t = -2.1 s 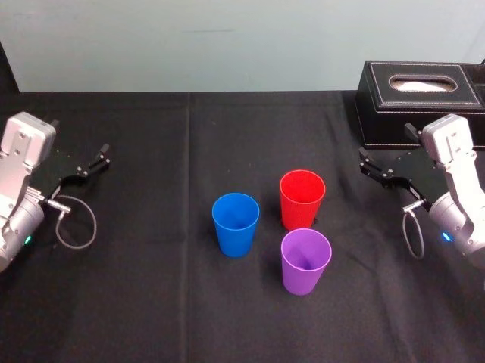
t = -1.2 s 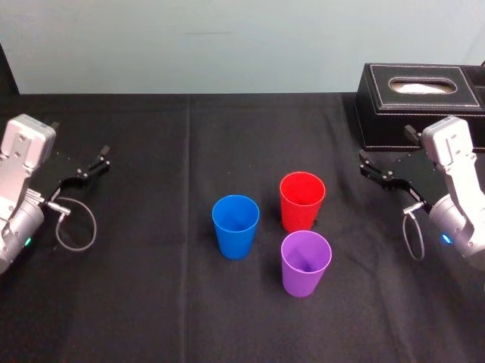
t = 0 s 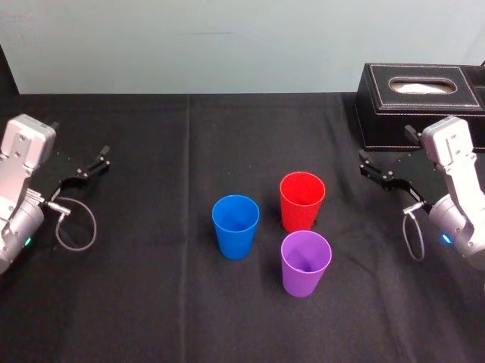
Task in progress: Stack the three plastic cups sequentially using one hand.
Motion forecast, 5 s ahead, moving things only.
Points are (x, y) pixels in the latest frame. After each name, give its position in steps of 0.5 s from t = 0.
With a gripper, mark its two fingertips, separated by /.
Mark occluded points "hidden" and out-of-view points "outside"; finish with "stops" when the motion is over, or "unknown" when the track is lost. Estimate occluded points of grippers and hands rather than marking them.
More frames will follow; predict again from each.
robot's right gripper: (364, 163)/(406, 142) (368, 169)/(410, 147) (376, 221)/(410, 192) (354, 277)/(375, 234) (334, 307)/(349, 259) (319, 306)/(336, 261) (301, 296)/(319, 253) (287, 291)/(304, 249) stops

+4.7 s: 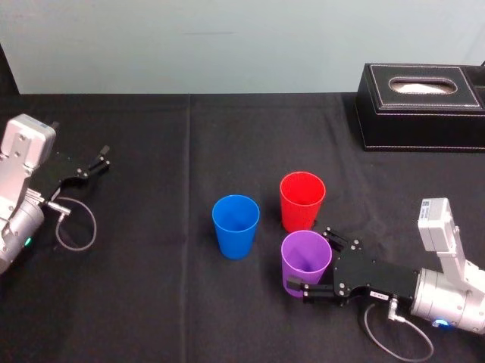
purple plastic cup: (305, 262) (305, 262) (305, 262) (305, 261) (328, 254) (320, 214) (313, 180) (310, 162) (309, 158) (307, 161) (305, 173)
robot's right gripper: (287, 291)/(304, 248) (287, 290)/(304, 248) (287, 289)/(304, 249) (288, 284)/(301, 253) (310, 277)/(325, 246) (302, 241)/(318, 206) (295, 198)/(313, 170) (291, 178)/(310, 152) (291, 175)/(311, 151) (289, 180)/(308, 155) (288, 182)/(307, 158)

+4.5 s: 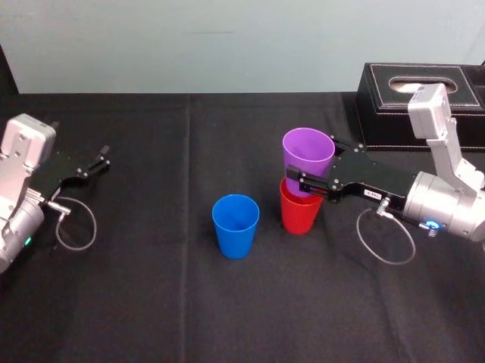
purple plastic cup: (307, 161) (305, 173) (304, 186) (302, 196) stops
robot's right gripper: (289, 180)/(308, 155) (288, 182)/(307, 158) (285, 187)/(311, 154) (285, 186)/(310, 153) (284, 214)/(308, 172) (268, 274)/(293, 227) (248, 289)/(274, 247) (235, 273)/(263, 236) (219, 256)/(249, 221) (213, 248)/(244, 213) (216, 243)/(240, 217)

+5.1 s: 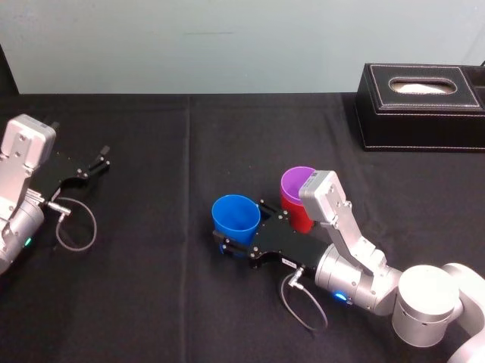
blue plastic cup: (235, 225) (239, 202) (254, 169) (288, 148) (312, 145) (313, 157) (309, 162) (305, 180) (303, 191) stops
robot's right gripper: (216, 243)/(240, 217) (215, 233)/(238, 206) (234, 182)/(258, 156) (276, 152)/(301, 128) (292, 159)/(317, 137) (291, 172)/(315, 151) (289, 177)/(313, 156) (287, 179)/(315, 153) (287, 179)/(320, 150) (326, 153)/(364, 128) (351, 164)/(393, 145)

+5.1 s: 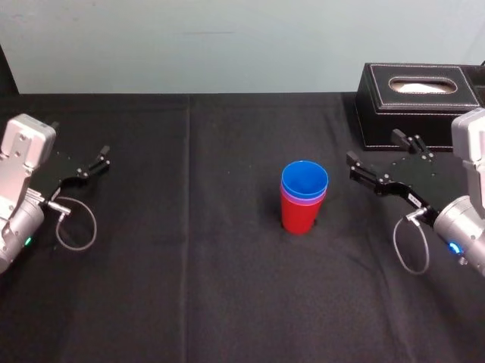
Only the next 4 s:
robot's right gripper: (352, 166)/(394, 147) (353, 176)/(394, 158) stops

